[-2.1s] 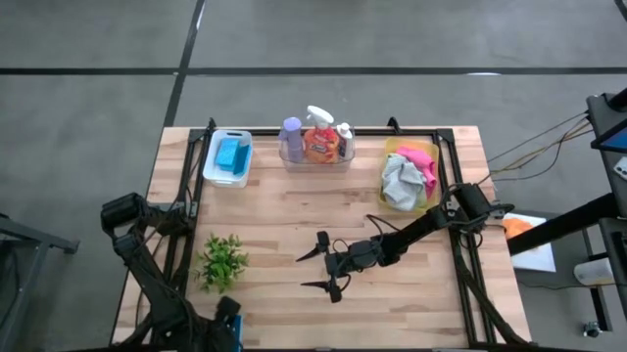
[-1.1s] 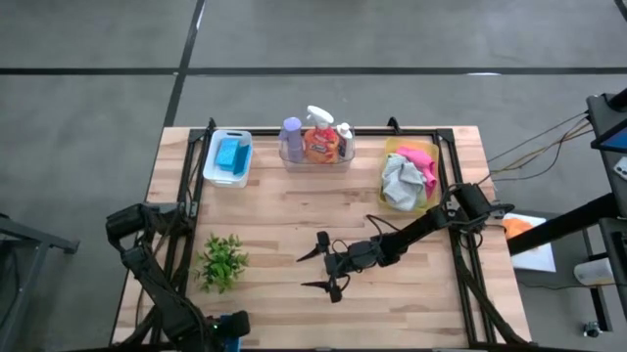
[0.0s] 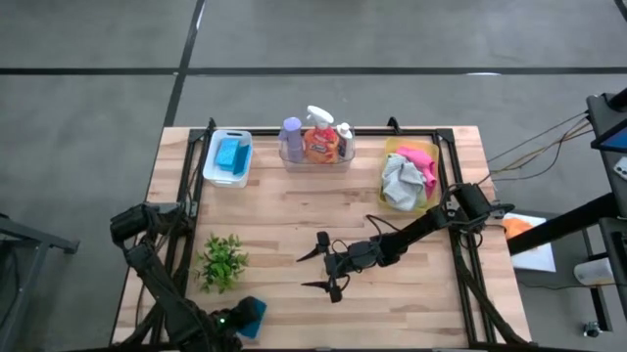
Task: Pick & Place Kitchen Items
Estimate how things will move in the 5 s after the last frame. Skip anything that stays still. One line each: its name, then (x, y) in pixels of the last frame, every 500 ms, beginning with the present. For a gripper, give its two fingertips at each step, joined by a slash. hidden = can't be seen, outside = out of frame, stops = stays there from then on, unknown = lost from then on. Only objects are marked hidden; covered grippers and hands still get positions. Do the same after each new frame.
blue sponge: (250, 318) (255, 315) (264, 325) (269, 292) (267, 218) (257, 188) (245, 171) (233, 154) (233, 158) stops
robot's left gripper: (249, 317)/(249, 317) (253, 312)/(253, 312) (263, 321)/(263, 321) (267, 299)/(267, 299) (264, 215)/(264, 215) (254, 160)/(254, 160) (236, 150)/(236, 150) (231, 153)/(233, 154) (231, 142)/(243, 147) (265, 176)/(268, 191) (263, 217)/(259, 234)
robot's right gripper: (301, 284)/(297, 262) (301, 283)/(297, 262) (301, 284)/(297, 262) (304, 291)/(297, 270) (306, 296)/(298, 275) (306, 297)/(298, 276) (307, 298)/(299, 277) (307, 298)/(299, 277) (306, 298)/(298, 277) (313, 295)/(304, 273) (366, 269)/(356, 246)

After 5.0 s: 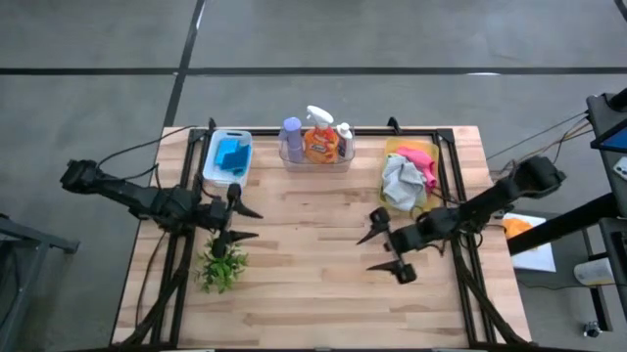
robot's left gripper: (263, 217)/(259, 234) (254, 240)/(245, 256) (244, 231)/(237, 247) (239, 209)/(237, 225) (234, 202)/(232, 219) (236, 199)/(236, 215) (239, 204)/(238, 220) (245, 216)/(242, 232) stops
robot's right gripper: (366, 269)/(356, 246) (385, 248)/(378, 225) (397, 249)/(388, 227) (402, 252)/(392, 230) (416, 246)/(406, 225) (407, 239)/(400, 219) stops

